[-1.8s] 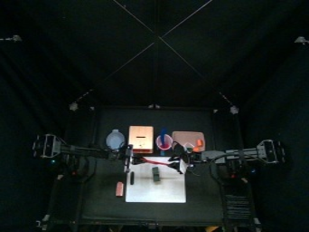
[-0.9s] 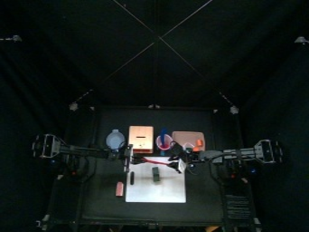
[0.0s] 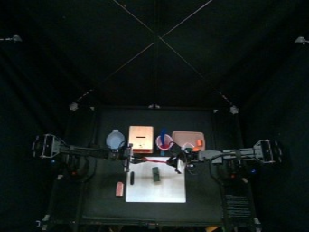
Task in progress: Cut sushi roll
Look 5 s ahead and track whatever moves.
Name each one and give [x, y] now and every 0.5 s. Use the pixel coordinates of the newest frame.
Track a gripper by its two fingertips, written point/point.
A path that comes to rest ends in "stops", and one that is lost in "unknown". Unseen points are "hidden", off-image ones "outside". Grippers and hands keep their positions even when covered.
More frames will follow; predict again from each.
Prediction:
red plastic knife: [153, 161] [155, 162] [156, 163] [157, 165] [156, 167] [157, 168] [158, 169] [158, 170] [159, 171] [159, 172] [160, 173]
left gripper: [146, 161]/[146, 159] [147, 162]/[147, 160] [147, 164]/[147, 162] [148, 166]/[148, 164] [148, 168]/[148, 166] [149, 170]/[149, 168] [149, 171]/[149, 169] [149, 172]/[149, 170] [149, 173]/[149, 171] [149, 174]/[149, 172] [150, 176]/[150, 174]
right gripper: [166, 163]/[166, 161] [168, 163]/[168, 161] [170, 164]/[170, 162] [170, 165]/[170, 163] [169, 166]/[169, 164] [170, 168]/[170, 166] [170, 169]/[170, 167] [170, 169]/[170, 167] [170, 170]/[170, 168] [171, 171]/[171, 169] [171, 173]/[171, 171]

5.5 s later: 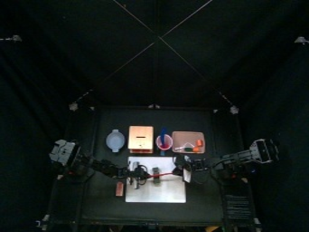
red plastic knife: [160, 175] [160, 175] [160, 174] [160, 174] [160, 174] [160, 174] [160, 175] [161, 177] [161, 179] [161, 180] [162, 182]
left gripper: [150, 177]/[150, 175] [150, 177]/[150, 175] [150, 176]/[150, 174] [150, 176]/[150, 174] [150, 176]/[150, 174] [150, 176]/[150, 174] [150, 177]/[150, 175] [151, 179]/[151, 177] [152, 181]/[152, 179] [152, 183]/[152, 181] [152, 184]/[152, 182]
right gripper: [172, 174]/[172, 172] [172, 174]/[172, 172] [172, 173]/[172, 171] [171, 173]/[171, 171] [171, 173]/[171, 171] [171, 173]/[171, 171] [171, 174]/[171, 172] [172, 175]/[172, 173] [173, 177]/[173, 175] [173, 178]/[173, 177] [174, 180]/[174, 178]

